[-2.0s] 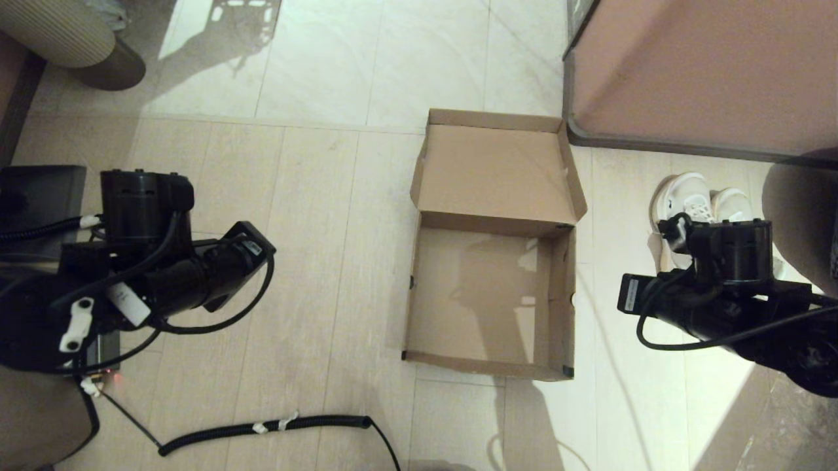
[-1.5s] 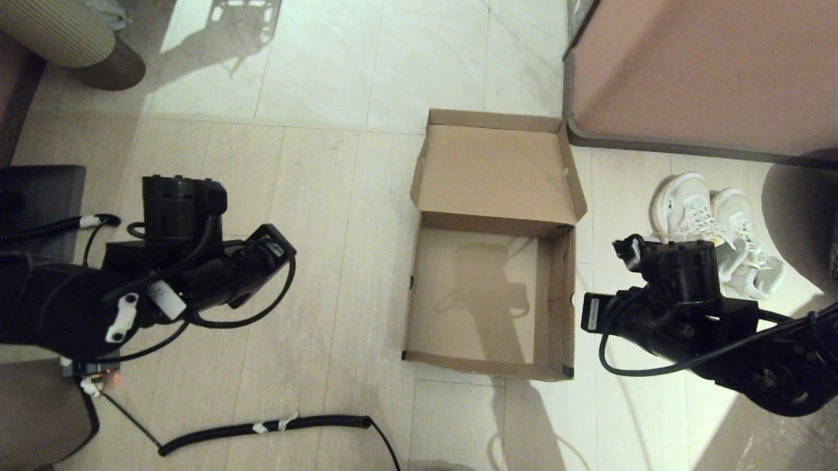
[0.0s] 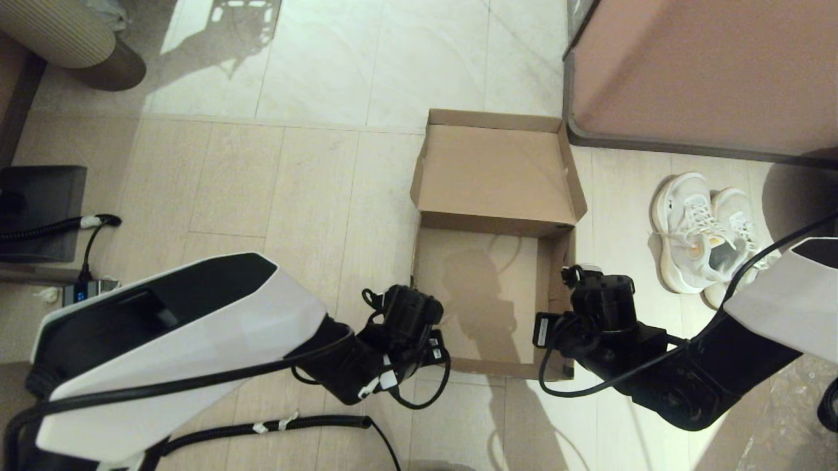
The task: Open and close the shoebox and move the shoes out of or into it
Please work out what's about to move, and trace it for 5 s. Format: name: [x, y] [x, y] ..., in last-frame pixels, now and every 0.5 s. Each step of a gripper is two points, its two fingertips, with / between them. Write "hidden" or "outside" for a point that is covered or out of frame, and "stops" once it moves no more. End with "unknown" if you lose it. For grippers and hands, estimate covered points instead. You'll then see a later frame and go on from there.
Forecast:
robot's left gripper: [419, 346]/[421, 345] [418, 348]/[419, 348] [417, 356]/[419, 355] [412, 368]/[414, 368] [414, 360]/[416, 360] [416, 351]/[417, 351] [416, 343]/[418, 343] [416, 341]/[417, 341] [414, 335]/[415, 335] [390, 338]/[392, 337] [387, 339]/[388, 338]
robot's right gripper: [543, 316]/[545, 316] [546, 315]/[548, 315] [549, 312]/[550, 312] [552, 318]/[553, 319] [562, 363]/[564, 363] [563, 385]/[565, 385] [556, 385]/[558, 386] [565, 352]/[567, 353] [647, 308]/[671, 315] [684, 253]/[727, 266] [732, 246]/[784, 264]

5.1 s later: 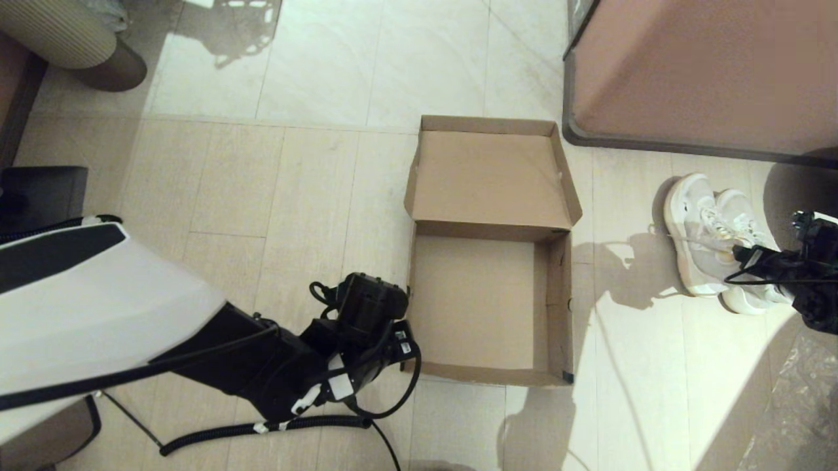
white sneaker: [700, 235] [693, 235] [692, 236] [693, 237] [693, 238] [694, 239] [696, 241] [699, 241] [706, 236] [669, 238] [601, 244]
white sneaker: [748, 251] [747, 251] [746, 251] [746, 251] [746, 252] [747, 254] [750, 256] [754, 256] [763, 259] [728, 261] [661, 261]
robot's left gripper: [387, 339]/[389, 339] [388, 340]/[390, 339] [387, 338]/[389, 338] [384, 343]/[386, 342] [384, 343]/[385, 342] [382, 341]/[383, 341] [381, 340]/[382, 340] [383, 334]/[384, 334] [379, 337]/[381, 336] [342, 334]/[344, 333] [272, 326]/[274, 325]
robot's right gripper: [736, 246]/[789, 265] [732, 251]/[788, 271] [738, 250]/[796, 271] [743, 266]/[801, 288] [735, 273]/[790, 295] [722, 272]/[774, 291] [722, 281]/[745, 289] [736, 270]/[752, 276] [755, 269]/[772, 276] [715, 273]/[733, 279] [657, 269]/[674, 272]

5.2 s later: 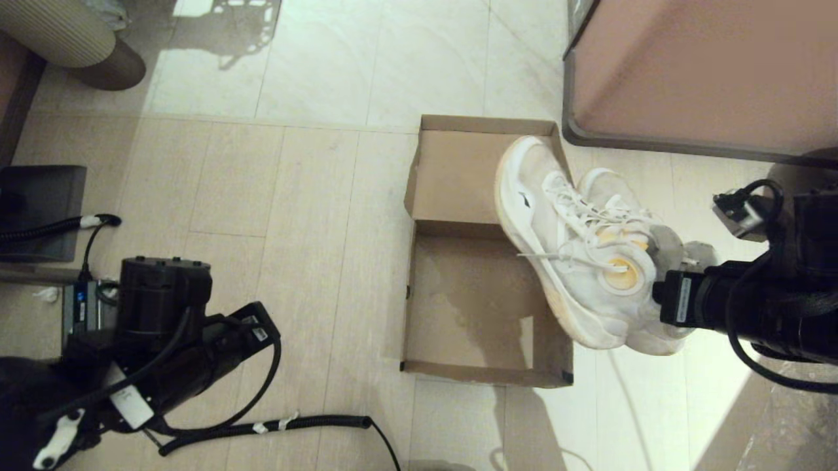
white sneaker: [574, 246] [519, 286] [492, 302] [479, 303] [470, 300] [463, 303] stops
white sneaker: [635, 262] [584, 295] [553, 305] [537, 304] [527, 299] [520, 301] [519, 302] stops
robot's left gripper: [255, 329]/[257, 328] [233, 335]/[235, 334] [216, 350]/[219, 348] [209, 353]/[211, 352] [206, 359]/[208, 358] [202, 363]/[204, 361] [204, 363]/[206, 361] [204, 364]/[206, 363] [192, 381]/[195, 380] stops
robot's right gripper: [628, 280]/[645, 282] [570, 321]/[586, 321] [541, 325]/[556, 324] [519, 329]/[533, 328] [509, 325]/[523, 324] [498, 330]/[522, 327] [494, 330]/[535, 326] [503, 313]/[552, 314] [509, 286]/[556, 294] [495, 269]/[538, 278] [478, 269]/[520, 277]

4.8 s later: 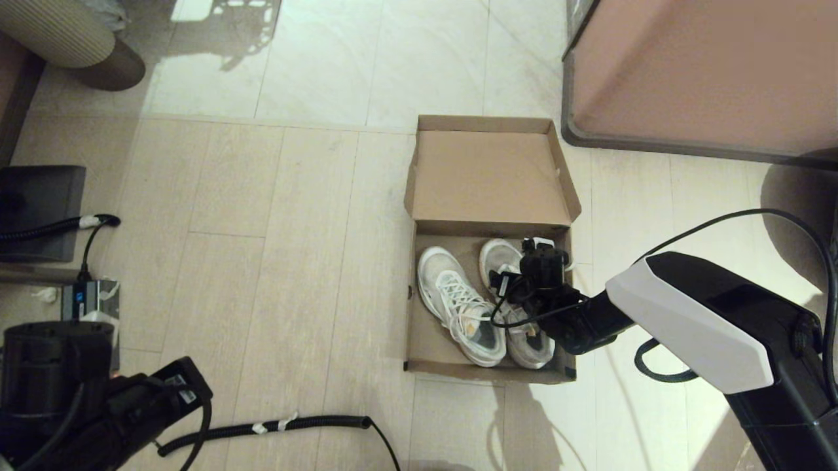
robot's left gripper: [190, 381]/[192, 380] [191, 382]/[193, 380] [190, 381]/[193, 380] [188, 390]/[190, 388] [195, 386]/[197, 385] [219, 369]/[222, 367] [224, 373]/[226, 372] [224, 374]/[226, 373] [231, 370]/[233, 369] stops
robot's right gripper: [487, 272]/[529, 280] [465, 257]/[508, 267] [463, 238]/[509, 249] [469, 233]/[520, 243] [481, 241]/[537, 247] [498, 259]/[557, 264] [515, 261]/[575, 266] [516, 266]/[576, 270] [526, 263]/[587, 265] [534, 264]/[596, 267] [537, 268]/[599, 271]

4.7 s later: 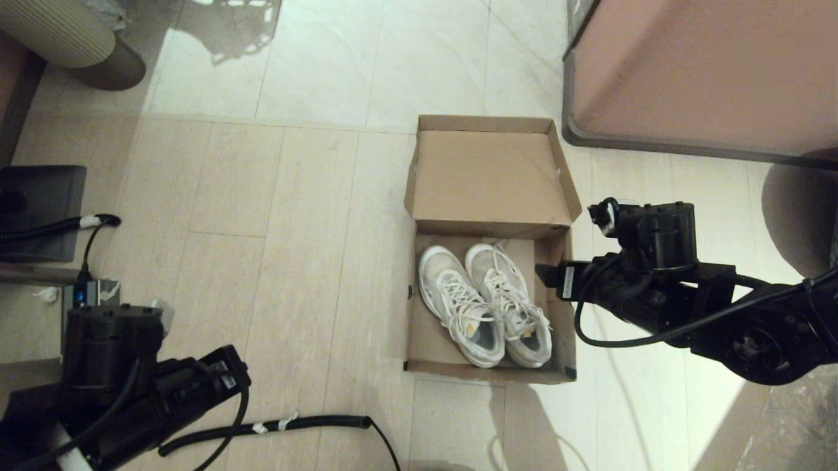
robot's left gripper: [234, 369]/[236, 368] [232, 375]/[234, 374] [237, 377]/[239, 376] [245, 379]/[247, 378] [265, 348]/[267, 348] [304, 306]/[306, 305] [324, 297]/[326, 297] [351, 287]/[353, 287] [384, 274]/[386, 274] [396, 275]/[397, 275] [399, 280]/[400, 279]
robot's right gripper: [535, 264]/[597, 267] [539, 271]/[601, 274] [549, 269]/[613, 273] [556, 276]/[622, 279] [570, 277]/[639, 283] [580, 251]/[641, 260] [625, 244]/[635, 246] [641, 233]/[644, 234] [651, 226]/[652, 227] [624, 219]/[625, 220] [602, 216]/[602, 217]

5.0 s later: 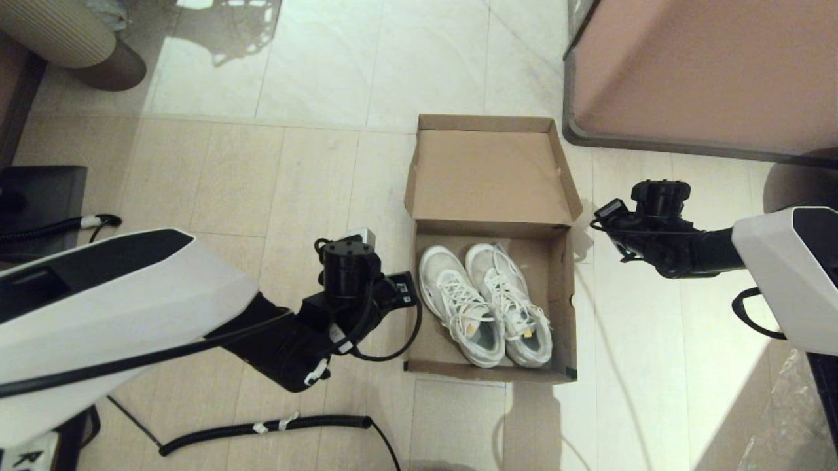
brown cardboard shoebox: [490, 250] [490, 250] [490, 250] [490, 250] [490, 250] [486, 250] [481, 250] [473, 255] [464, 264] [457, 271] [455, 275]
white sneaker: [461, 305] [461, 305] [461, 305] [461, 305] [461, 305] [459, 307] [457, 309] [450, 315] [441, 324] [434, 330] [431, 333]
white sneaker: [508, 305] [508, 305] [508, 305] [508, 305] [508, 305] [506, 304] [504, 304] [497, 309] [488, 319] [481, 326] [478, 330]
robot's left gripper: [399, 280]/[400, 279] [399, 280]/[400, 280] [396, 283]/[397, 283] [390, 285]/[391, 285] [384, 285]/[386, 285] [383, 285]/[384, 284] [382, 286]/[384, 286] [380, 286]/[382, 286] [379, 285]/[381, 285] [375, 286]/[377, 286] [371, 290]/[373, 290]
robot's right gripper: [602, 216]/[602, 217] [602, 198]/[602, 199] [590, 196]/[590, 197] [574, 207]/[574, 208] [563, 205]/[563, 206] [560, 197]/[560, 199] [554, 206]/[554, 208] [542, 223]/[542, 225] [539, 244]/[539, 245] [541, 227]/[541, 228] [524, 237]/[524, 238]

